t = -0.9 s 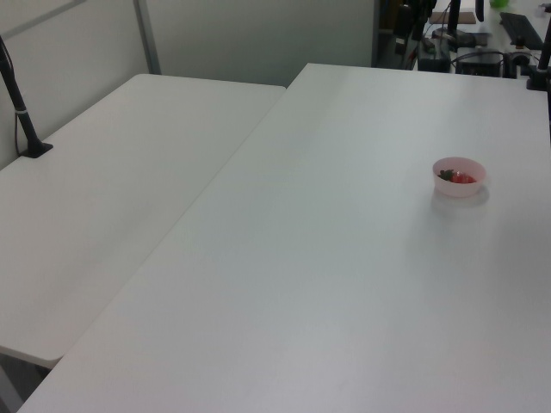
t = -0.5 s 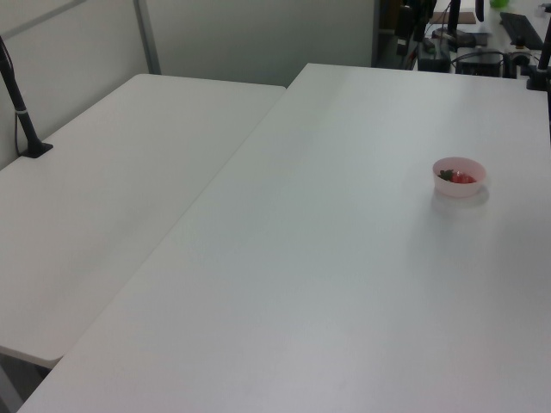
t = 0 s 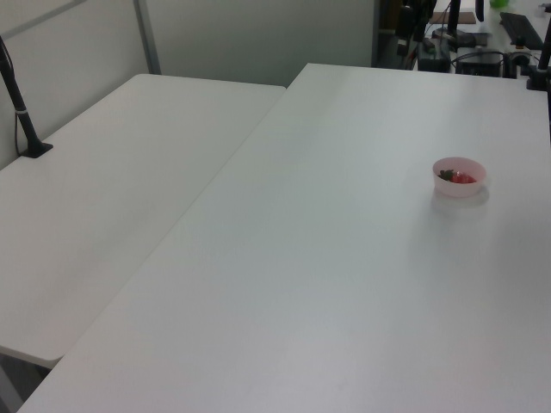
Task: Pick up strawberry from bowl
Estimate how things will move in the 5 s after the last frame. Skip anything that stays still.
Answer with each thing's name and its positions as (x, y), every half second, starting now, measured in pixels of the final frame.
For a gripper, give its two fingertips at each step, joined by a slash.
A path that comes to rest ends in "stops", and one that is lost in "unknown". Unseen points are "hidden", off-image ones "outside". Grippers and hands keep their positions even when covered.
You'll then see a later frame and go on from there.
red strawberry: (460, 179) (460, 179) (460, 179) (460, 179) (460, 179) (460, 179) (461, 177) (457, 148) (456, 127) (442, 123) (430, 130)
gripper: (417, 43)/(403, 56) (443, 57)/(442, 71) (467, 124)/(467, 136) (466, 155)/(465, 164) (461, 165)/(459, 175) (461, 173)/(459, 184) (460, 175)/(458, 183) (456, 145)/(454, 153) (453, 121)/(450, 128) (438, 120)/(435, 127) (428, 127)/(424, 134)

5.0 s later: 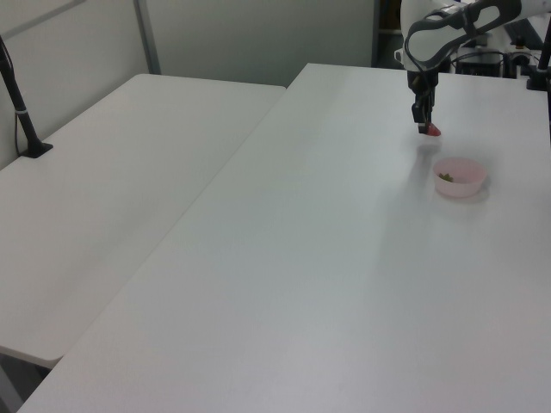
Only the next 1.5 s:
gripper: (428, 126)/(424, 134) (428, 103)/(415, 119) (438, 66)/(418, 80) (443, 45)/(423, 59)

